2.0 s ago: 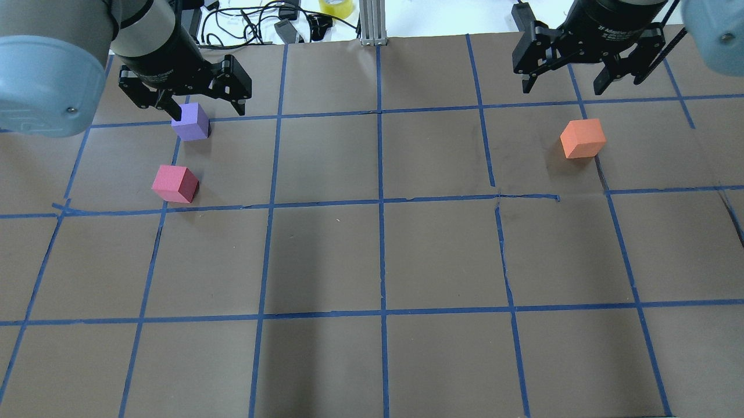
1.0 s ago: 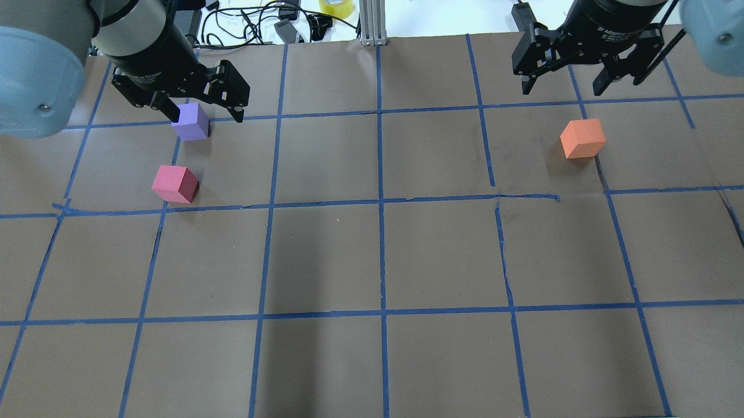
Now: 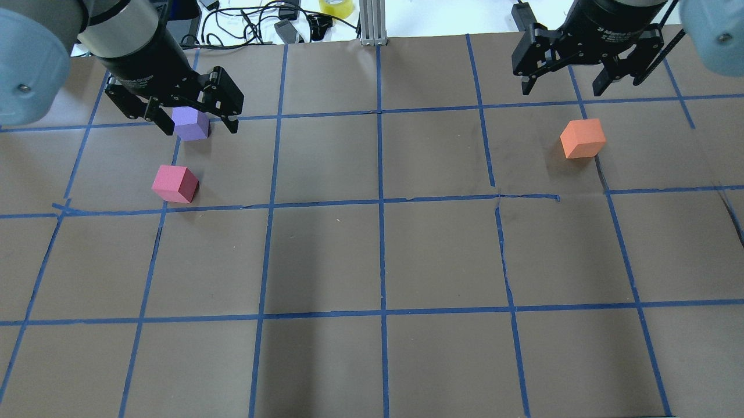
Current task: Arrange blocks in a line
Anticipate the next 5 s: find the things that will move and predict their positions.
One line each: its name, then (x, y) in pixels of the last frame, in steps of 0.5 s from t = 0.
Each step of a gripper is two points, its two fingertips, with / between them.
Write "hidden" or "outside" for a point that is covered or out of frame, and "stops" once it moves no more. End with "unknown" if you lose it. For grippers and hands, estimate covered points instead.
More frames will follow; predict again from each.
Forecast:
robot's right gripper: (528, 89)/(593, 90) (528, 89)/(593, 90) (527, 92)/(592, 93) (526, 97)/(590, 98) (525, 101)/(589, 102) (525, 102)/(589, 103) (527, 102)/(591, 101) (537, 90)/(599, 90) (578, 81)/(635, 79) (607, 103)/(656, 99) (596, 122)/(639, 119)

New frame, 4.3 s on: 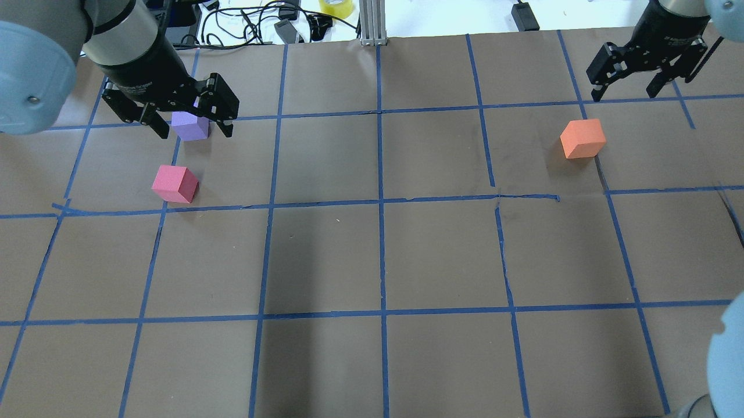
orange block: (582, 138) (582, 138) (582, 138) (582, 138) (581, 138) (579, 138) (522, 127) (451, 129) (385, 134) (365, 143) (362, 147)
robot's right gripper: (598, 95)/(650, 91) (604, 117)/(648, 114) (584, 127)/(624, 125) (572, 125)/(611, 125) (568, 129)/(602, 128) (570, 128)/(594, 128) (515, 118)/(539, 115) (433, 120)/(456, 117) (373, 127)/(396, 126) (355, 136)/(378, 136) (348, 137)/(381, 138)

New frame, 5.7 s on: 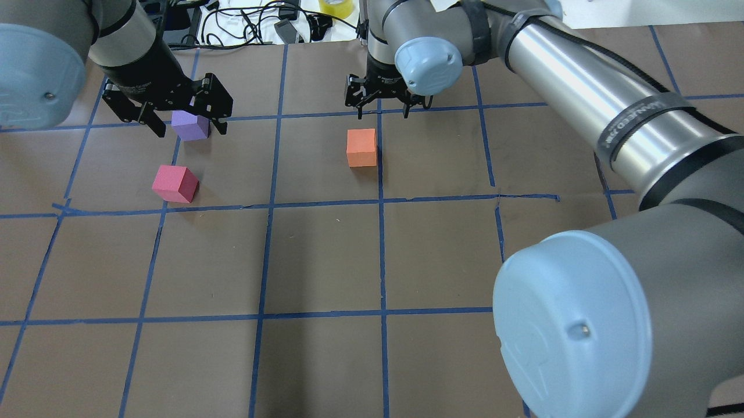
orange block: (362, 147) (362, 147) (362, 147) (362, 147) (362, 147) (362, 147) (361, 146) (360, 144) (332, 136) (278, 125) (231, 127)
robot's left gripper: (167, 133)/(223, 130) (193, 126)/(246, 120) (268, 124)/(315, 119) (310, 126)/(353, 124) (324, 126)/(364, 122) (337, 136)/(375, 131) (345, 143)/(379, 138) (350, 145)/(372, 142) (323, 133)/(346, 131) (268, 123)/(292, 122) (221, 124)/(245, 124)
robot's right gripper: (364, 116)/(406, 115) (434, 84)/(484, 83) (508, 72)/(568, 72) (528, 94)/(591, 93) stops

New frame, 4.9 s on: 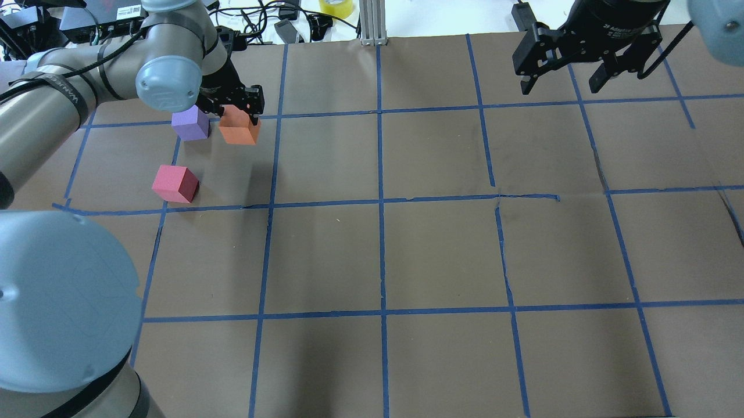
orange block: (238, 125) (208, 133) (191, 136) (181, 141) (180, 146) (182, 151) stops
robot's left gripper: (231, 122)/(255, 122) (200, 130)/(223, 130) (180, 134)/(203, 135) (172, 137)/(195, 138) (172, 143)/(194, 143) (174, 148)/(196, 148) (173, 151)/(195, 150) (172, 154)/(195, 152) (164, 150)/(198, 148) (159, 142)/(198, 140) (153, 127)/(196, 127)

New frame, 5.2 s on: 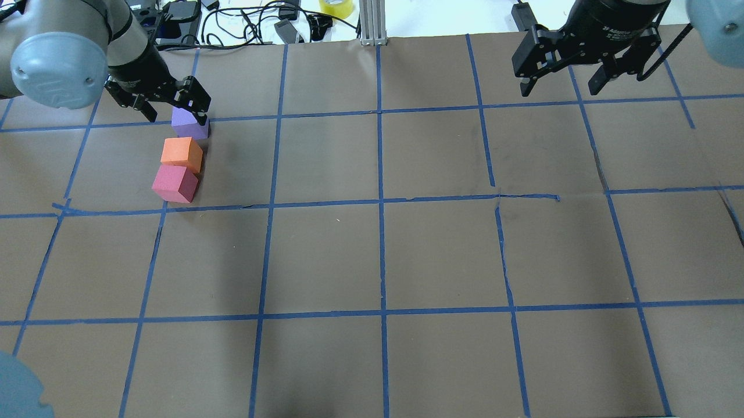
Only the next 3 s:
robot's left gripper: (157, 120)/(202, 122) (157, 120)/(207, 124) (157, 128)/(212, 134) (162, 129)/(220, 135) (152, 127)/(212, 131) (144, 127)/(206, 125) (142, 128)/(205, 123)

